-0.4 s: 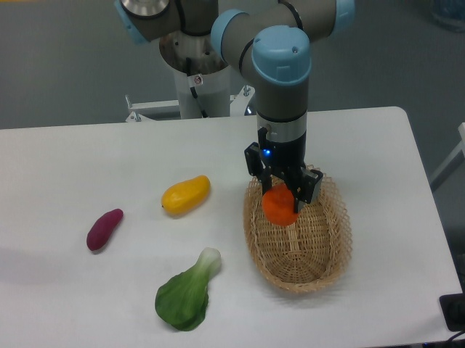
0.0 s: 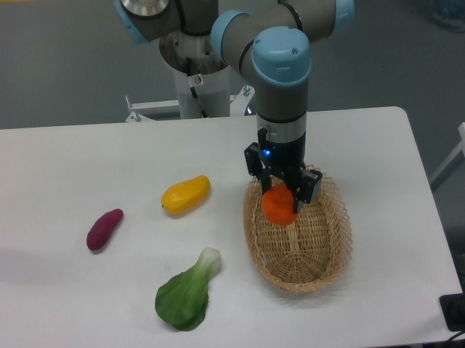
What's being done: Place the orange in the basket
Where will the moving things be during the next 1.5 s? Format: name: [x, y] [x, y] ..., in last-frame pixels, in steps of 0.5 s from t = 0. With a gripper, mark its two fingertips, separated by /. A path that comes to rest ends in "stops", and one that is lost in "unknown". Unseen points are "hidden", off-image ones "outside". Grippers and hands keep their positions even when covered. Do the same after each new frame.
orange: [280, 205] [285, 205] [288, 221] [289, 232]
black two-finger gripper: [267, 196]/[296, 209] [271, 195]/[301, 209] [276, 211]/[303, 224] [278, 223]/[303, 235]

